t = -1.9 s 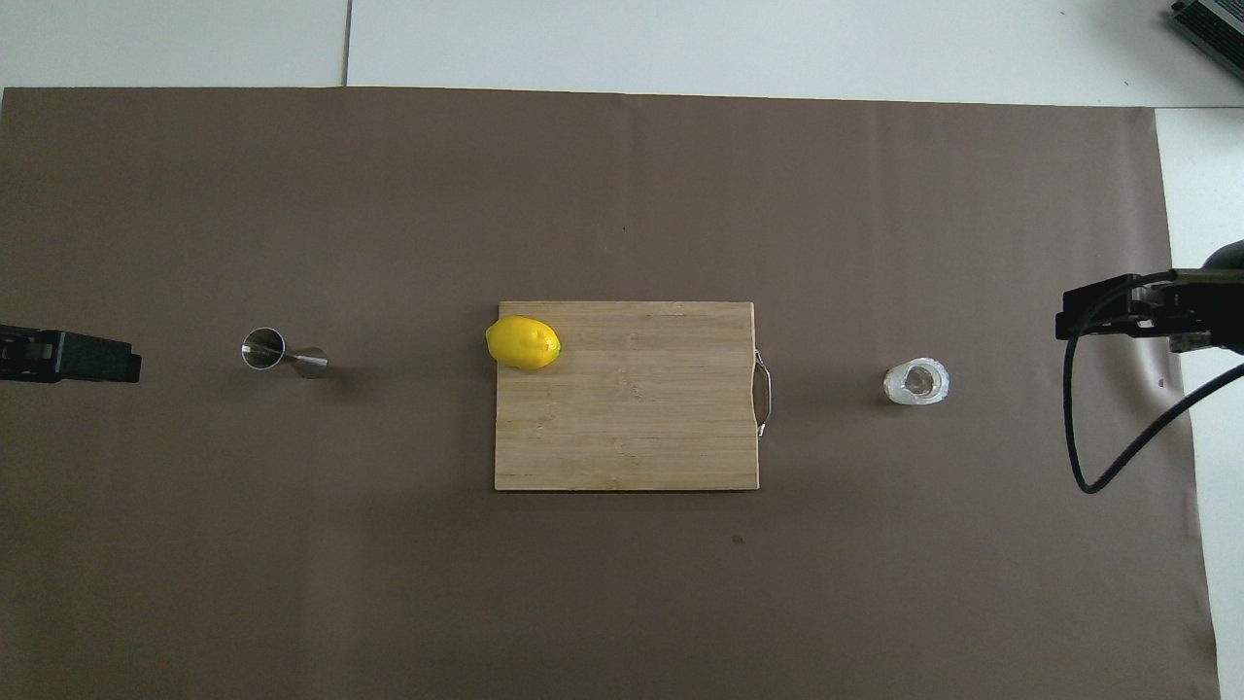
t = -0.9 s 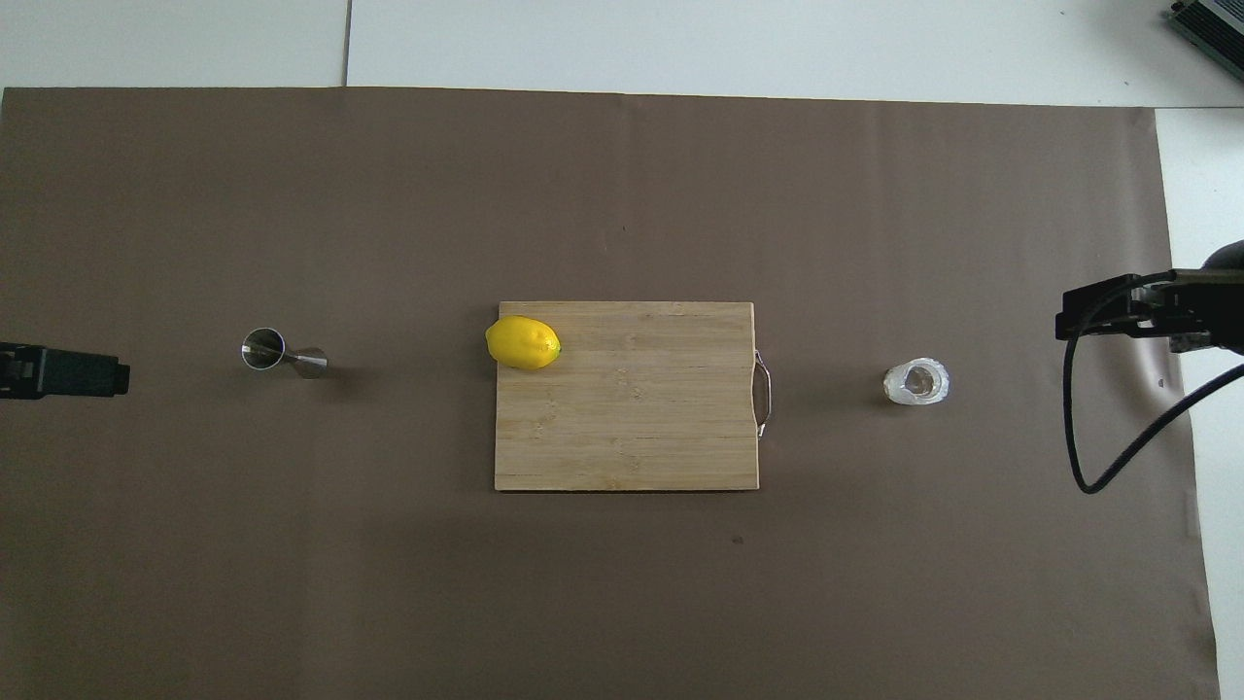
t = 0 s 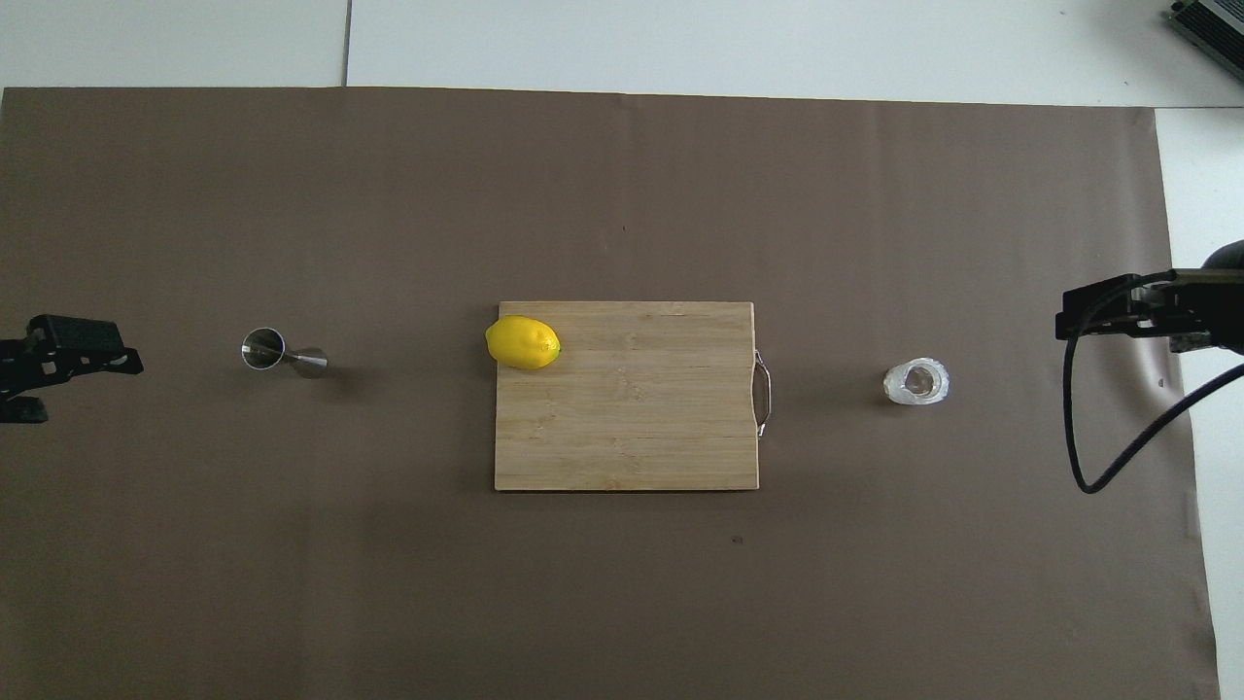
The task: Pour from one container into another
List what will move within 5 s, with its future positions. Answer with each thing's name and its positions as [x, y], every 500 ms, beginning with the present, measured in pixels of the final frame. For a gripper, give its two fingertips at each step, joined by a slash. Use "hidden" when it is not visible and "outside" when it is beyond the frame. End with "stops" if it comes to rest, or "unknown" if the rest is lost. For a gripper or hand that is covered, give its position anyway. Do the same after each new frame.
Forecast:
robot's left gripper: [126, 359]/[36, 407] [169, 305]/[134, 388] [210, 310]/[189, 387] [208, 308]/[188, 386] [240, 314]/[223, 388] [254, 317]/[241, 392] [244, 298]/[232, 375] [258, 283]/[248, 362] [270, 273]/[260, 352] [252, 267]/[244, 346] [234, 265]/[226, 345]

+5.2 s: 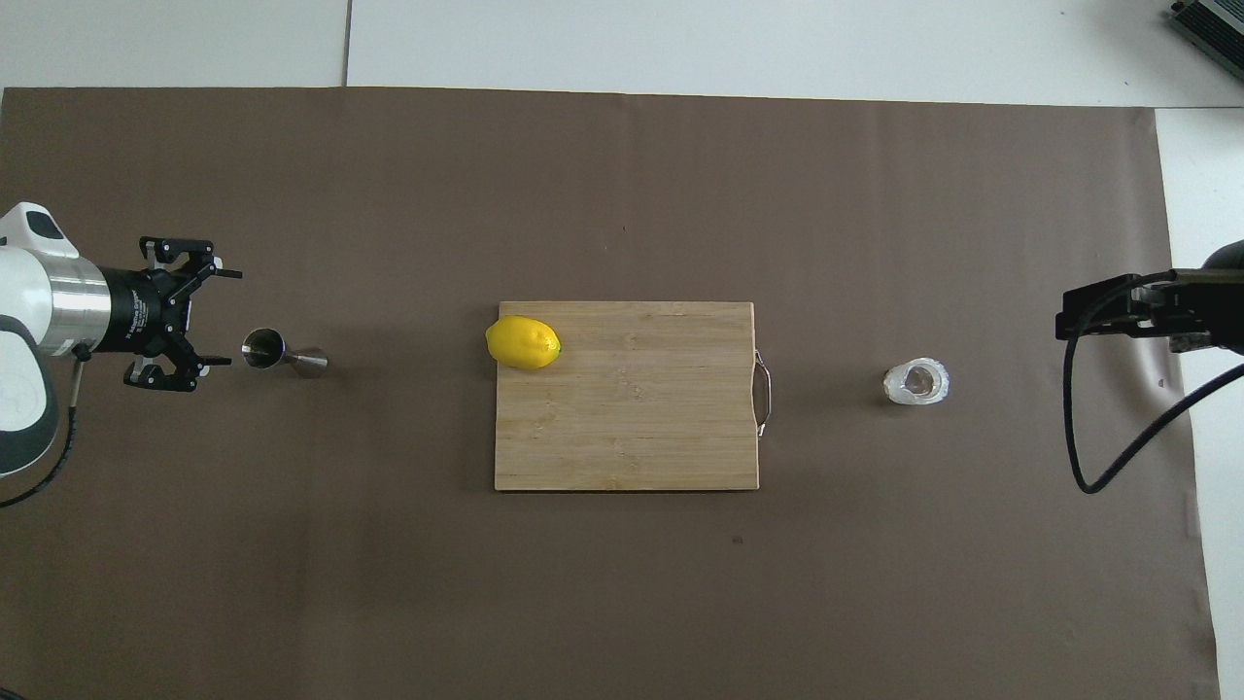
steel jigger: [282, 354] [282, 354] [282, 354] [282, 354] [282, 354] [282, 354] [281, 352] [270, 347] [251, 328] [292, 289] [411, 262]
robot's left gripper: [229, 273]/[220, 352] [229, 294]/[219, 373] [230, 295]/[226, 373] [256, 307]/[254, 381] [270, 302]/[269, 376] [266, 302]/[266, 375] [273, 317]/[273, 364] [276, 331]/[277, 349] [276, 332]/[277, 338] [305, 275]/[306, 282] [443, 262]/[445, 268]

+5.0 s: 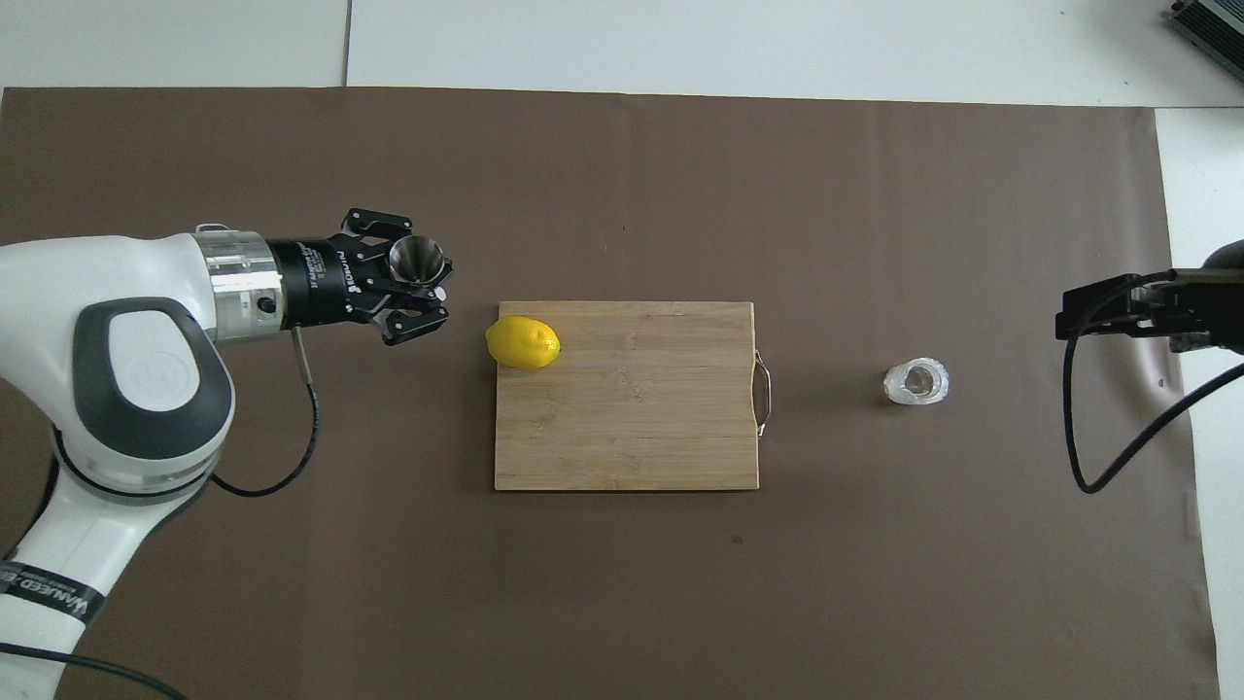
steel jigger: [416, 261] [544, 299] [573, 337] [615, 359] [650, 355] [665, 347] [667, 341] [674, 344] [680, 350] stops
robot's left gripper: [449, 261]/[452, 268] [565, 289]/[570, 293] [600, 337]/[605, 340] [626, 345]/[631, 349] [659, 339]/[664, 343] [671, 332]/[676, 336] [661, 323]/[666, 327] [678, 328]/[682, 332] [682, 336]/[690, 342] [676, 333]/[695, 348] [677, 332]/[700, 351]

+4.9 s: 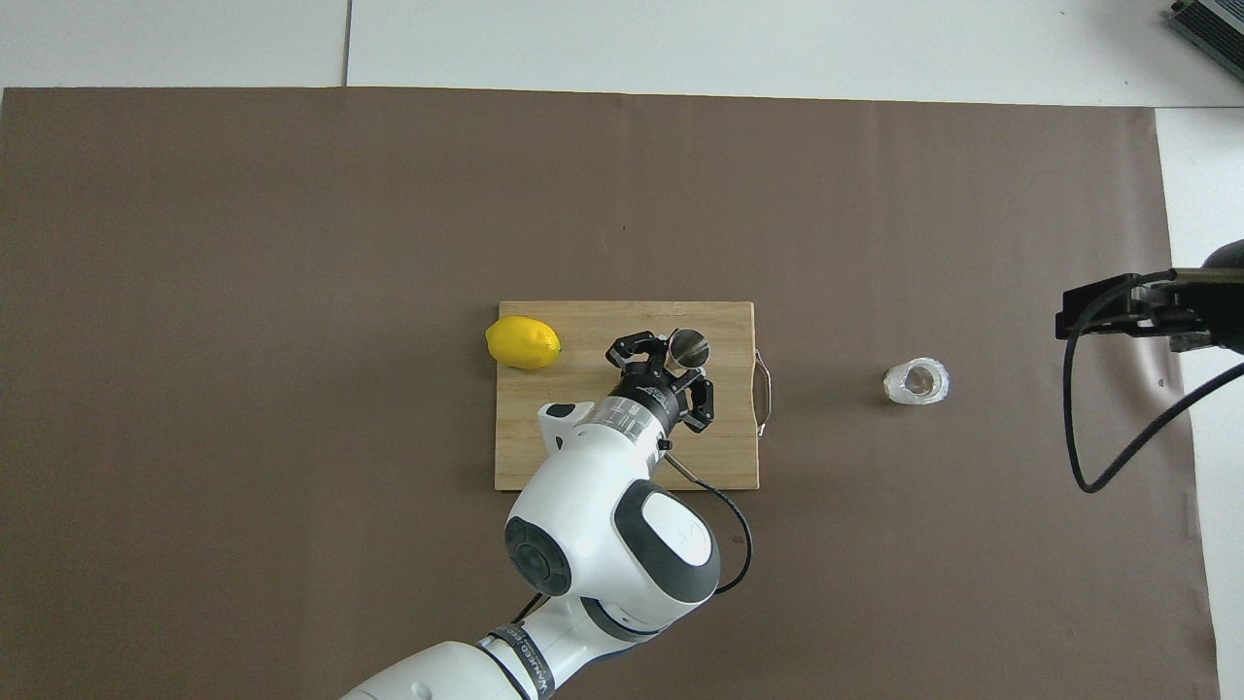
steel jigger: [688, 350] [694, 357] [689, 367] [669, 373] stops
robot's left gripper: [675, 331]/[699, 350] [681, 339]/[707, 360] [671, 342]/[709, 373] [650, 356]/[706, 405] [644, 359]/[700, 415] [602, 313]/[657, 370] [566, 290]/[601, 361] [487, 302]/[496, 379] [384, 281]/[374, 360] [306, 253]/[267, 329] [238, 264]/[160, 310]
robot's right gripper: [1172, 337]/[1063, 326] [1172, 337]/[1063, 326] [1172, 337]/[1063, 326] [1172, 337]/[1063, 326] [1200, 338]/[1091, 323] [1183, 346]/[1076, 333] [1109, 340]/[1016, 364] [1055, 343]/[1004, 407] [996, 332]/[982, 405] [944, 337]/[941, 408] [944, 343]/[945, 412]

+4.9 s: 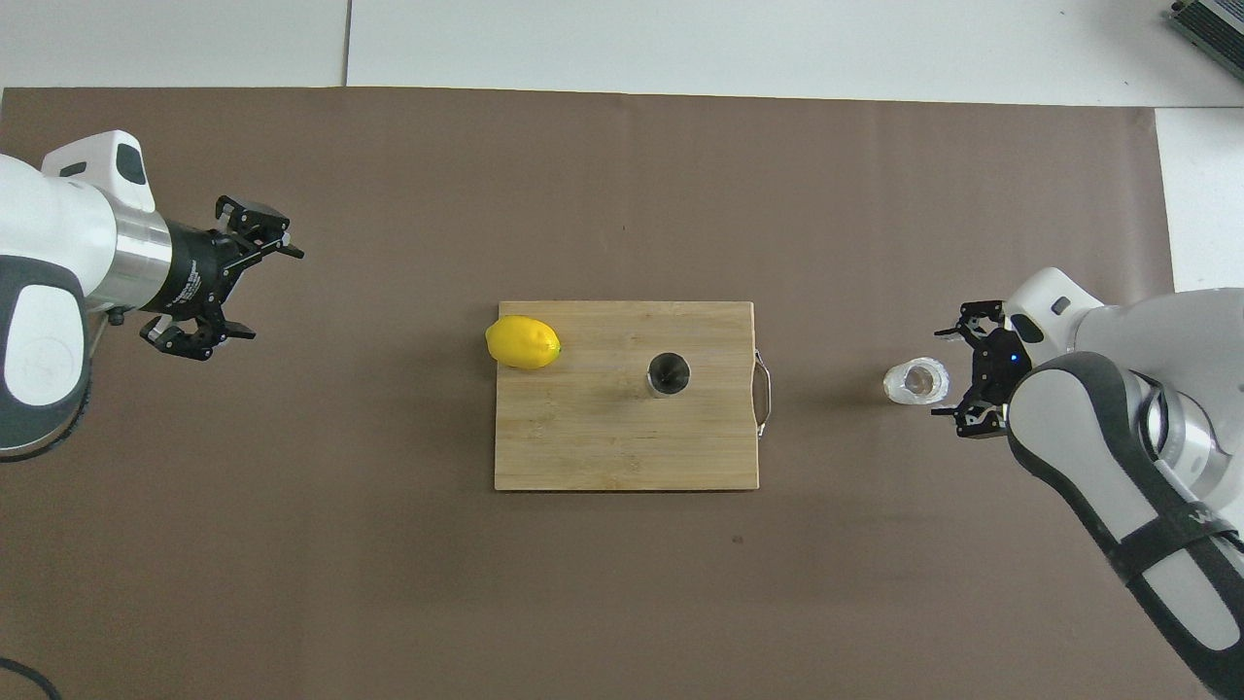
small clear glass: [915, 381] [915, 381] [915, 381] [914, 379] [906, 372] [875, 357] [840, 344] [805, 338] [744, 341] [723, 349] [717, 352]
robot's left gripper: [244, 256]/[179, 316] [176, 285]/[78, 298] [160, 318]/[49, 313] [164, 339]/[52, 333] stops
robot's right gripper: [936, 341]/[937, 411] [934, 342]/[936, 410] [910, 345]/[912, 411] [901, 360]/[902, 396] [899, 357]/[901, 393] [859, 339]/[859, 376] [827, 324]/[825, 363] [787, 317]/[785, 358] [754, 324]/[752, 366] [735, 328]/[732, 370] [733, 326]/[728, 368]

